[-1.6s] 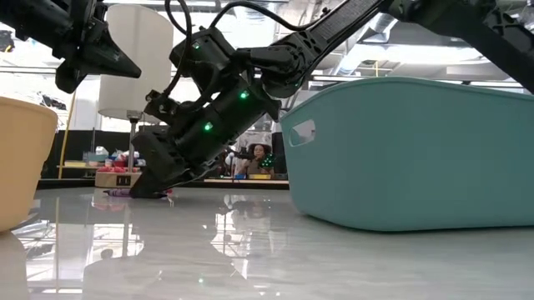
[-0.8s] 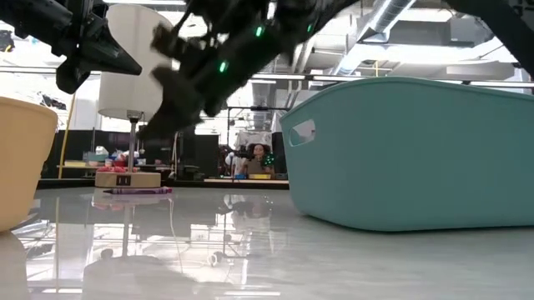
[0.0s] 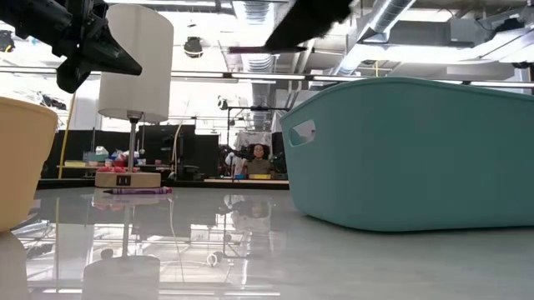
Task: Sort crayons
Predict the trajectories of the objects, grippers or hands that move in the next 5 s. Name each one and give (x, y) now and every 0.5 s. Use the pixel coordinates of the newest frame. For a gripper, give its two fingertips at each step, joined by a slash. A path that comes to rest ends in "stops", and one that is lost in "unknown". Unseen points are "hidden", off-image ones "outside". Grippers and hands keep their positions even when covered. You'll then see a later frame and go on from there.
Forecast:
robot's right gripper: (262, 51)/(262, 51) (336, 77)/(336, 77) (373, 129)/(373, 130) (385, 156)/(384, 156) (391, 160)/(389, 161) (355, 110)/(352, 114) (270, 40)/(271, 43) (217, 82)/(227, 86) (171, 124)/(185, 123) (164, 160)/(180, 160) (164, 189)/(180, 187)

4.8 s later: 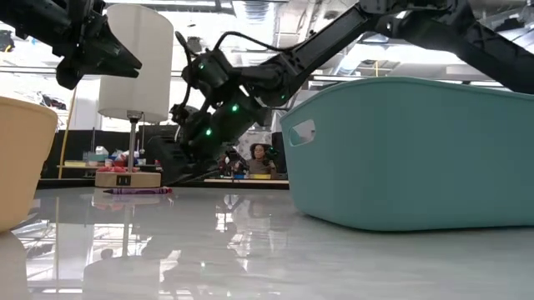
red crayon: (145, 190) (150, 187) (154, 185) (159, 182) (135, 143) (49, 87) hidden hidden hidden hidden hidden
robot's right gripper: (163, 179)/(179, 177) (168, 196)/(183, 194) (176, 198)/(177, 198) (176, 183)/(176, 183) (150, 140)/(150, 140) (89, 92)/(89, 92) (24, 55)/(24, 55) (3, 69)/(3, 69) outside outside (77, 57)/(81, 58)

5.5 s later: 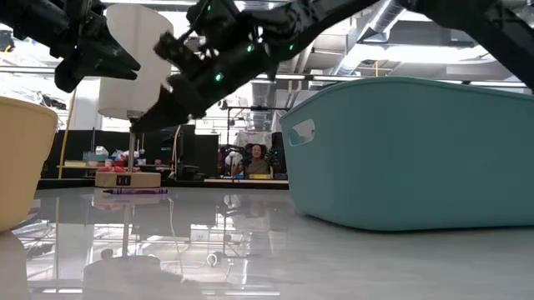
purple crayon: (136, 191) (136, 191) (136, 191) (136, 191) (135, 188) (141, 175) (148, 162) (172, 123) (233, 52) (289, 10) (337, 28)
robot's left gripper: (138, 73)/(140, 67) (138, 73)/(141, 67) (137, 75)/(140, 69) (137, 75)/(140, 69) (137, 76)/(139, 70) (136, 77)/(138, 71) (137, 75)/(139, 69) (139, 70)/(142, 63) (142, 63)/(144, 56) stops
robot's right gripper: (133, 129)/(139, 127) (137, 149)/(144, 146) (143, 177)/(150, 173) (154, 192)/(159, 188) (159, 195)/(160, 194) (159, 194)/(160, 194) (161, 178)/(161, 178) (189, 125)/(189, 125) (248, 54)/(248, 54) outside outside

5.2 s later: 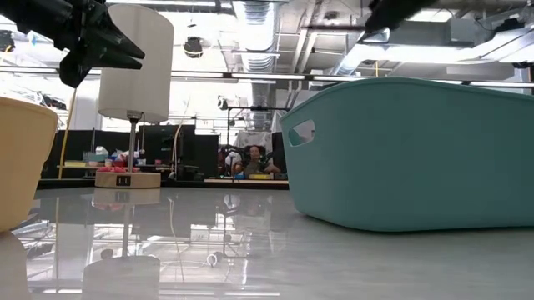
robot's left gripper: (142, 62)/(144, 54) (142, 62)/(144, 55) (142, 62)/(144, 55) (142, 62)/(144, 55) (142, 62)/(144, 55) (141, 63)/(143, 53) outside outside outside outside outside
robot's right gripper: (368, 25)/(368, 25) (385, 87)/(384, 87) (413, 120)/(412, 121) (419, 134)/(417, 135) (413, 120)/(406, 126) (370, 46)/(364, 58) outside outside outside (418, 16)/(413, 24) (412, 63)/(409, 69)

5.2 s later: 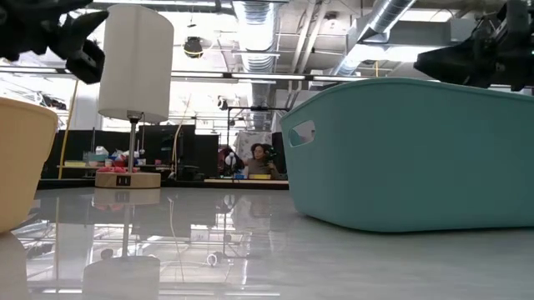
robot's left gripper: (103, 12)/outside (112, 24)/(102, 14) (121, 52)/(114, 42) (118, 75)/(111, 67) stops
robot's right gripper: (411, 71)/(408, 77) (410, 89)/(408, 94) (410, 93)/(408, 96) stops

